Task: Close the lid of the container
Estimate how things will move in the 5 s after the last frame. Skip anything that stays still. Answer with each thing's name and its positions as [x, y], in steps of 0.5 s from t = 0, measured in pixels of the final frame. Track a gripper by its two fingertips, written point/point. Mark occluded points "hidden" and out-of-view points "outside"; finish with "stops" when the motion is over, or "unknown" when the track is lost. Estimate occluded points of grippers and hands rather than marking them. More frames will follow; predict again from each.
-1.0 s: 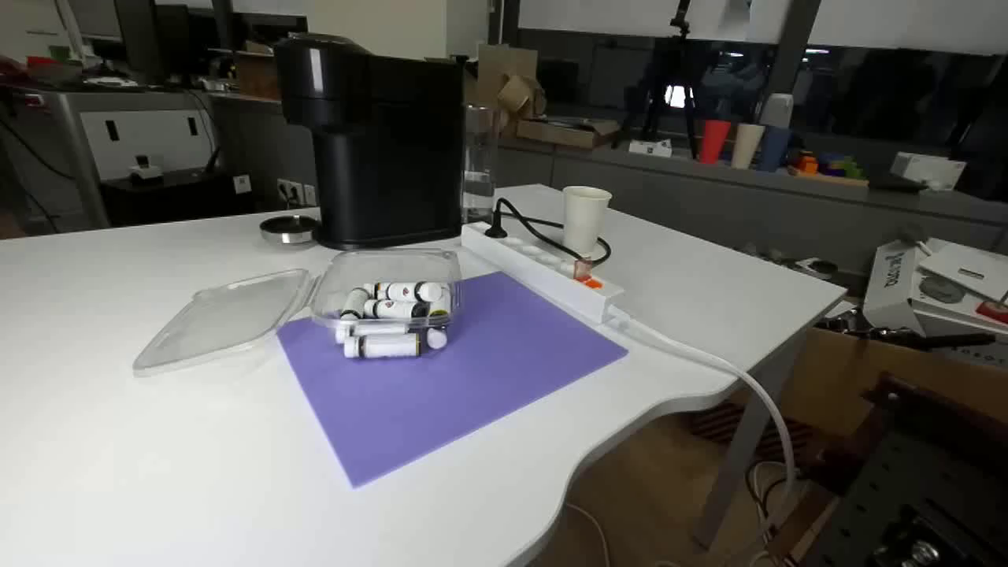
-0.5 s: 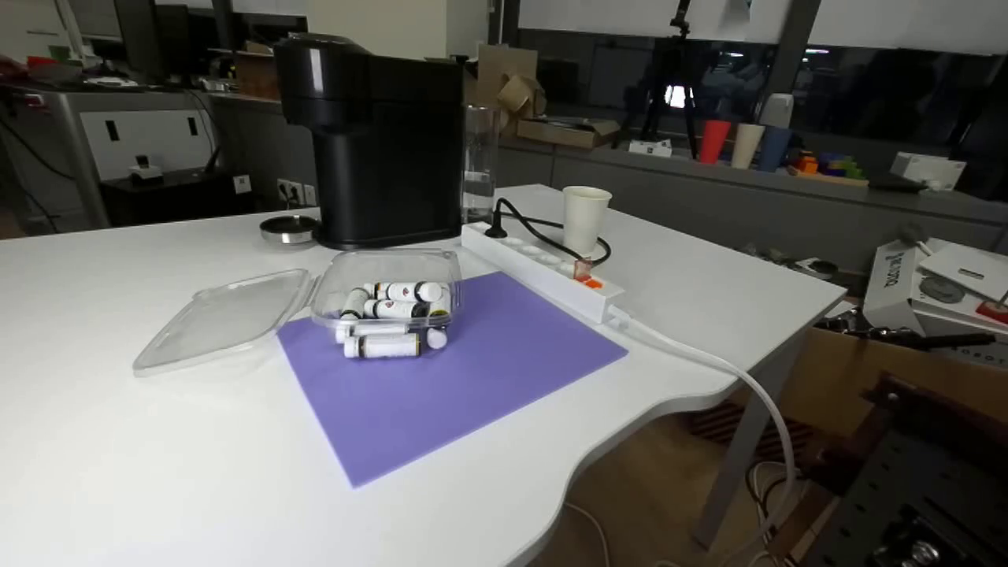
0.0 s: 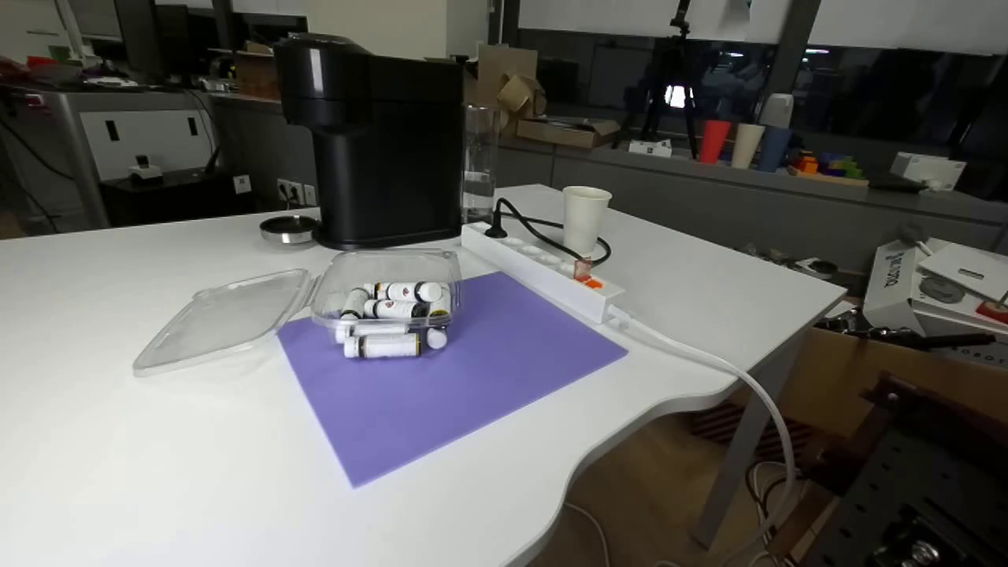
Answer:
black robot gripper: outside outside [458, 14]/[540, 24] [420, 81]/[488, 67] [348, 173]/[411, 145] [311, 217]/[374, 184] [300, 231]/[348, 214] [274, 272]/[297, 280] [253, 316]/[276, 313] [262, 363]/[280, 352] [240, 384]/[255, 365]

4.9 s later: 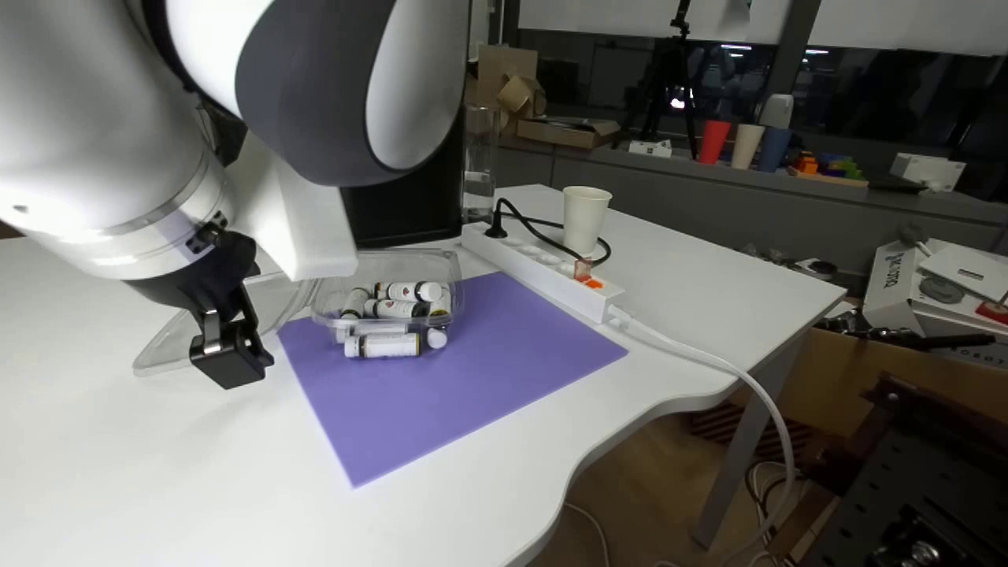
clear plastic lid: [225, 320] [225, 320] [232, 307] [241, 288] [251, 269] [274, 243] [299, 217] [344, 242] [383, 274] stops
black robot gripper: [243, 383]/[258, 365] [232, 386]/[246, 364] [225, 368]/[241, 345] [221, 338]/[239, 316] [216, 308]/[237, 287] [240, 273]/[264, 255] [267, 238]/[296, 223] [323, 235]/[375, 198] [382, 244]/[455, 190] [406, 243]/[479, 205] [405, 224]/[480, 194]

